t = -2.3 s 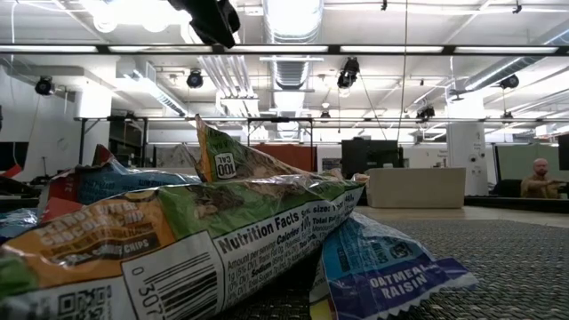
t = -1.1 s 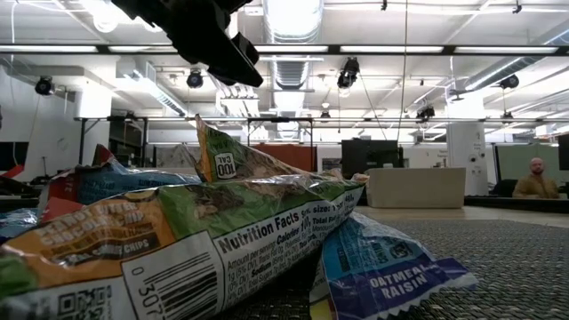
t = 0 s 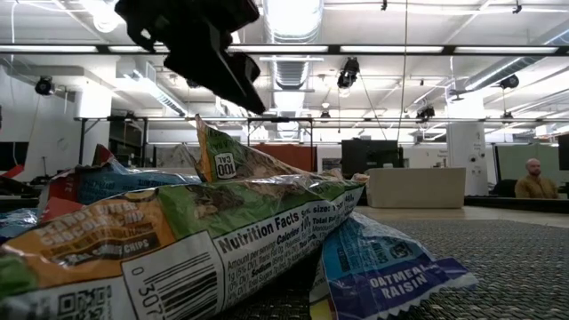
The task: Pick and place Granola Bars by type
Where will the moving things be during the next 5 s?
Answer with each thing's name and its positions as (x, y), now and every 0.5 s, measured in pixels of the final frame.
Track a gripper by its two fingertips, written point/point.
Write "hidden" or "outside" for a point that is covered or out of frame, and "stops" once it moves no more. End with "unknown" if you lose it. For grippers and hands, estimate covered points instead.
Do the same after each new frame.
robot's left gripper: (260, 113)/(243, 102) (256, 166)/(230, 160) (255, 194)/(226, 194) (252, 216)/(223, 219) (263, 210)/(238, 211) (269, 206)/(246, 206) (261, 210)/(231, 210) (244, 220)/(220, 222) (246, 216)/(226, 218) (240, 217)/(230, 218) (250, 205)/(241, 206)

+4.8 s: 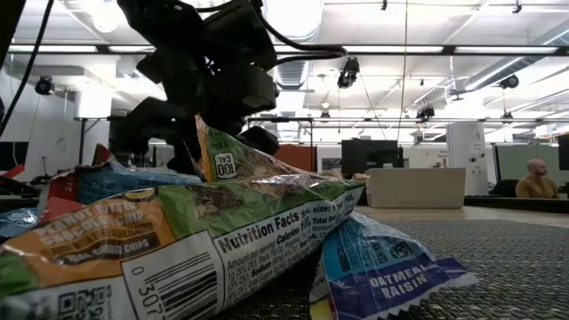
blue and red granola bar: hidden (300, 174) (280, 132) (265, 114) (244, 117) (223, 126) (202, 135) (194, 149) (192, 157) (191, 160) (188, 164)
robot's left gripper: (244, 214)/(235, 214) (256, 186)/(248, 186) (242, 133)/(235, 130) (239, 112)/(235, 109) (206, 124)/(204, 123) (175, 128)/(175, 128) (177, 132)/(176, 133) (174, 149)/(172, 150) (174, 152)/(173, 153) (174, 156)/(172, 158) (171, 162)/(169, 163)

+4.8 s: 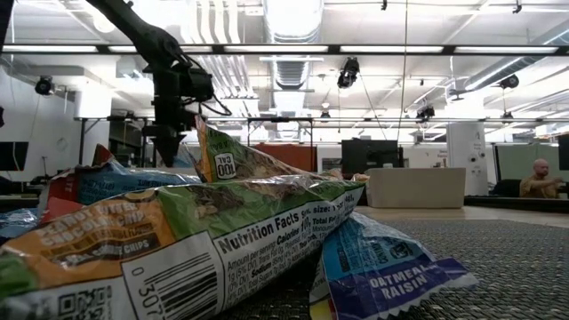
robot's left gripper: (171, 162)/(169, 163) (172, 161)/(168, 163) (169, 158)/(164, 162) (180, 158)/(180, 158) (207, 108)/(207, 108) (226, 17)/(226, 17) outside outside outside outside outside

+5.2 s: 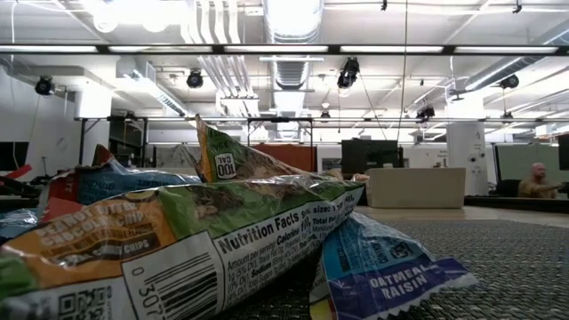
robot's right gripper: outside outside outside outside outside outside outside outside outside (350, 55)/(291, 79) (350, 142)/(292, 149)

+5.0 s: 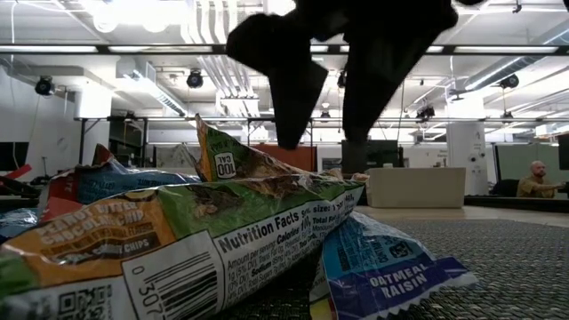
green and orange granola bar: (265, 171) (265, 171) (269, 170) (272, 169) (273, 164) (270, 154) (300, 46) (335, 7) (349, 20) (365, 55) (379, 85)
robot's right gripper: (350, 142)/(292, 149) (336, 188)/(292, 187) (337, 191)/(292, 189) (335, 196)/(296, 195) (338, 208)/(312, 207) (322, 183)/(316, 184) (330, 71)/(327, 74) (336, 11)/(335, 14) (358, 30)/(357, 31) (371, 64)/(371, 64) (392, 96)/(392, 96)

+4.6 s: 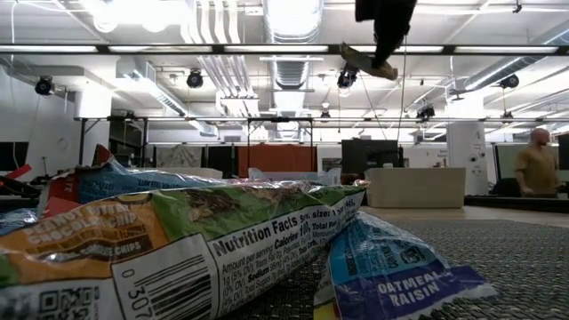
green and orange granola bar: (368, 62) (382, 90) (396, 119) (404, 130) (408, 139) (410, 150) (413, 159) (413, 160) (413, 160) hidden hidden
robot's right gripper: (374, 69)/(374, 69) (394, 102)/(394, 102) (406, 127)/(406, 128) (412, 135)/(412, 136) (414, 142)/(415, 142) (415, 153)/(415, 153) (419, 161)/(419, 161) (418, 162)/(418, 163) (418, 162)/(418, 163) (424, 167)/(425, 168) (424, 167)/(426, 168)

